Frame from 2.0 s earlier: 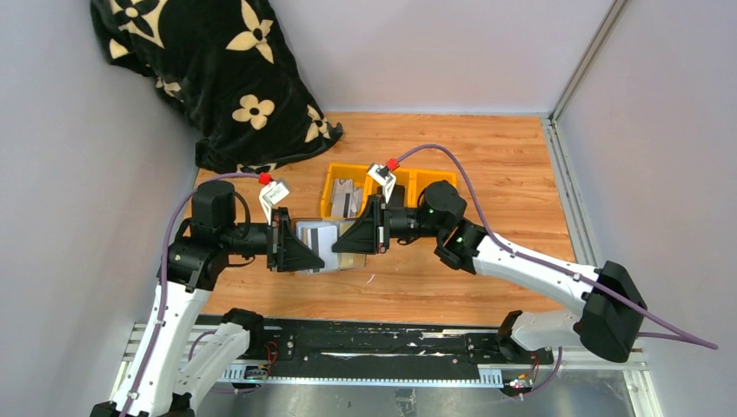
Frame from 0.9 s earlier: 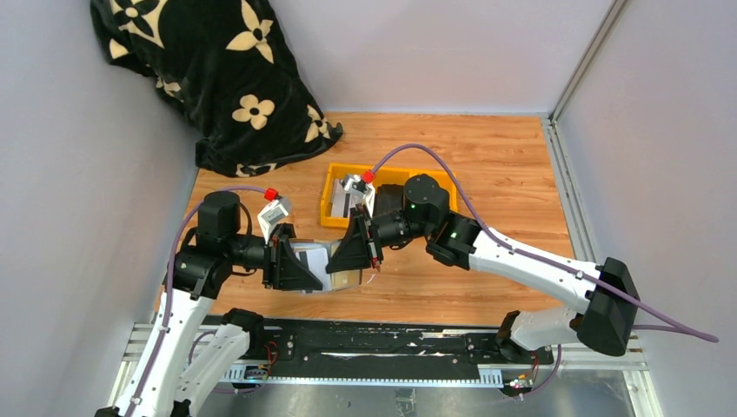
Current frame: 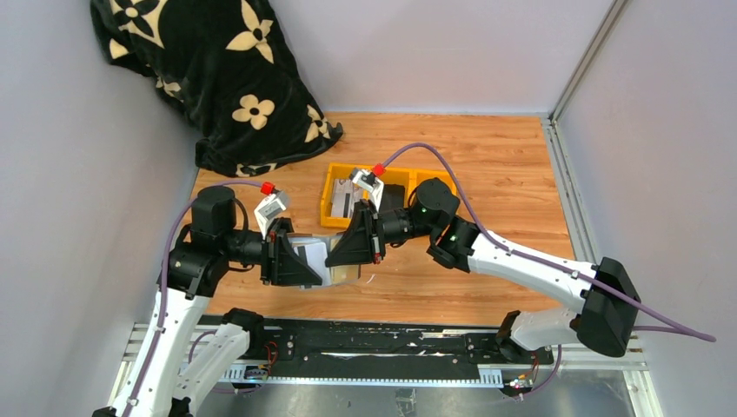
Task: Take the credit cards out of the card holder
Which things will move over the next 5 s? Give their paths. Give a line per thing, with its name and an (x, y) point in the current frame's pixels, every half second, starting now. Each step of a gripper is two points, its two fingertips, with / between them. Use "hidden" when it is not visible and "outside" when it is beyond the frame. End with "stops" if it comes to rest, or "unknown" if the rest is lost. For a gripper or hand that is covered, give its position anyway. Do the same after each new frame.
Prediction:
card holder with clear sleeves: (322, 260) (321, 259) (321, 259) (319, 259) (315, 255) (321, 251) (319, 247) (317, 246) (317, 248) (316, 247) (315, 223)
white card with black stripe: (312, 264) (314, 263) (318, 263) (319, 262) (323, 258) (351, 242) (355, 205) (351, 192) (348, 198) stops
gold card: (343, 260) (344, 259) (345, 259) (344, 258) (339, 254) (343, 251) (340, 246) (338, 244) (339, 247) (339, 245) (341, 218)
robot's left gripper: (323, 275)/(322, 280) (323, 273)/(320, 281) (322, 273)/(320, 281) (322, 273)/(320, 279) (322, 270)/(321, 275) (322, 266)/(321, 272) (317, 257)/(318, 263) (315, 258)/(315, 265) (314, 260)/(315, 266) (314, 260)/(314, 266) (318, 232)/(319, 238)
robot's right gripper: (325, 260)/(325, 260) (328, 258)/(328, 258) (332, 259)/(332, 259) (333, 262)/(332, 257) (325, 255)/(325, 255) (365, 235)/(365, 235) (381, 186)/(381, 186) (350, 186)/(350, 186) (341, 195)/(344, 195) (343, 173)/(363, 172) (372, 228)/(378, 217)

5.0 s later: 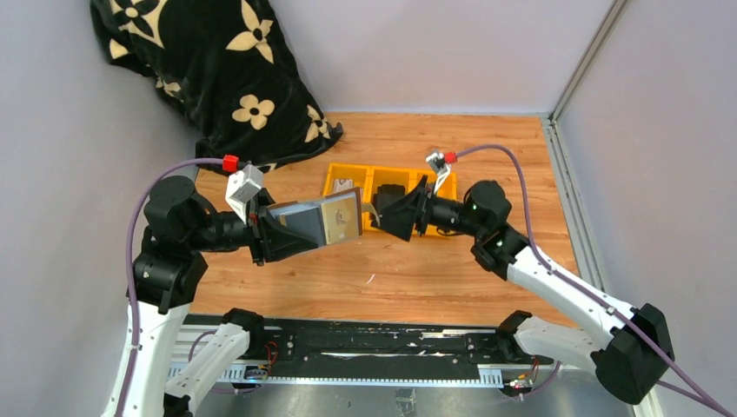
card holder with clear sleeves: (314, 223) (319, 214) (316, 216) (337, 253) (325, 273) (316, 270) (316, 264) (317, 262) (327, 260) (335, 263) (333, 263)
gold card: (341, 219) (343, 211) (340, 212) (341, 244) (329, 263) (322, 259) (319, 254) (320, 249) (321, 250) (326, 255) (325, 258)
robot's left gripper: (318, 234)/(318, 241) (322, 228)/(322, 233) (318, 225)/(322, 253) (313, 230)/(319, 265) (324, 260)/(323, 271) (321, 258)/(321, 259) (319, 251)/(319, 252) (319, 247)/(320, 248) (319, 250)/(319, 269) (322, 269)/(323, 279) (322, 275)/(322, 276)
robot's right gripper: (371, 222)/(378, 211) (361, 235)/(356, 212) (346, 215)/(346, 214) (348, 243)/(348, 242) (332, 265)/(332, 264) (338, 263)/(338, 247) (341, 243)/(335, 233) (331, 253)/(330, 250) (330, 240)/(330, 240) (334, 259)/(335, 258) (332, 274)/(333, 259)

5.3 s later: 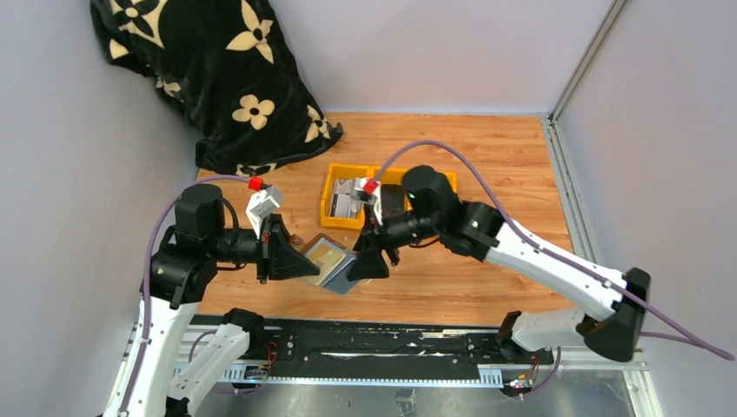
card holder with clear sleeves: (333, 264) (336, 265) (339, 273) (340, 276) (338, 268) (336, 255) (337, 236) (333, 238) (331, 240) stops
gold card: (325, 259) (318, 260) (323, 274) (323, 280) (324, 272) (325, 259) (325, 242) (324, 243) (325, 244) (327, 248) (330, 250)
robot's left gripper: (320, 267)/(320, 268) (321, 263)/(320, 278) (323, 271)/(322, 278) (324, 269)/(322, 282) (323, 278)/(323, 279) (323, 262)/(323, 263) (326, 243)/(326, 244) (326, 241)/(326, 242) (325, 246)/(325, 249) (325, 251)/(325, 252) (325, 252)/(324, 254)
robot's right gripper: (347, 278)/(349, 259) (342, 262)/(342, 258) (347, 269)/(347, 265) (348, 273)/(347, 269) (345, 273)/(345, 267) (365, 233)/(370, 215) (348, 251)/(347, 238) (335, 249)/(334, 241) (335, 248)/(335, 248) stops

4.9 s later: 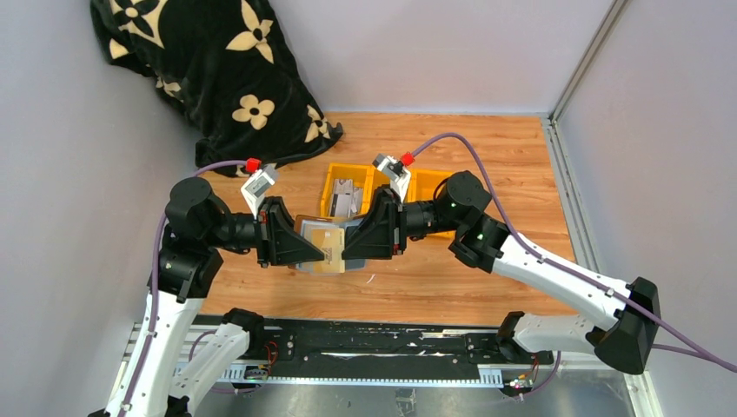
card holder with clear sleeves: (332, 244) (333, 244) (331, 239) (321, 225) (318, 234) (321, 238) (321, 239) (324, 243) (325, 248) stops
gold card: (327, 250) (337, 249) (362, 237) (417, 203) (435, 208) (432, 211) (431, 213) hidden hidden hidden hidden
robot's left gripper: (325, 251)/(324, 253) (325, 252)/(325, 253) (324, 243)/(324, 245) (311, 232)/(312, 234) (307, 241)/(308, 243) (310, 245)/(310, 247) (311, 244)/(311, 246) (309, 248)/(309, 251) stops
robot's right gripper: (341, 253)/(339, 249) (348, 248)/(348, 248) (376, 224)/(376, 224) (425, 202)/(425, 202) (436, 201)/(436, 201) (436, 208)/(436, 208) (420, 187)/(430, 187) (376, 249)/(375, 221) (363, 250)/(361, 235) (360, 259)/(357, 241) (368, 271)/(362, 249)

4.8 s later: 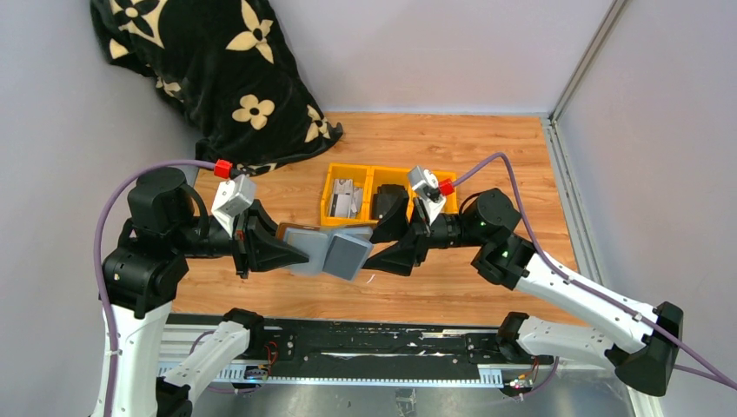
card holder with clear sleeves: (326, 250) (326, 250) (326, 249) (326, 249) (307, 238) hidden (295, 238) (316, 247) (323, 247) stops
robot's left gripper: (310, 252)/(309, 255) (310, 252)/(309, 255) (309, 252)/(309, 255) (309, 252)/(309, 255) (304, 227)/(310, 268) (297, 220)/(315, 255) (294, 224)/(307, 248) (303, 237)/(308, 250) (308, 245)/(310, 258) (310, 252)/(311, 256) (314, 251)/(314, 255)
robot's right gripper: (360, 263)/(356, 241) (366, 269)/(362, 256) (360, 257)/(359, 252) (350, 247)/(349, 239) (320, 238)/(323, 233) (299, 230)/(303, 226) (320, 236)/(324, 231) (342, 245)/(345, 240) (347, 245)/(349, 240) (347, 249)/(348, 244) (352, 244)/(354, 237)

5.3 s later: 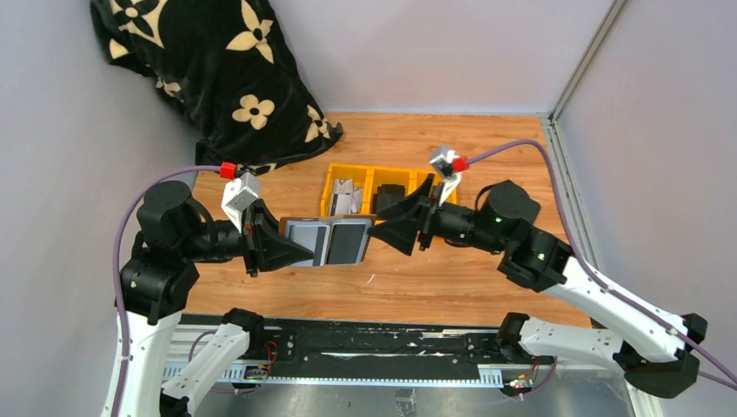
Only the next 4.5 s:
white card with black stripe: (309, 244) (311, 237) (311, 240) (308, 242) (305, 245) (312, 247) (322, 248) (335, 241) (350, 233) (364, 225)
robot's right gripper: (368, 229)/(375, 213) (339, 241)/(340, 227) (327, 249)/(325, 236) (321, 242)/(320, 240) (318, 242)/(318, 242) (327, 244)/(327, 244) (334, 246)/(334, 246) (335, 252)/(331, 244) (329, 244)/(329, 244) (380, 213)/(380, 213)

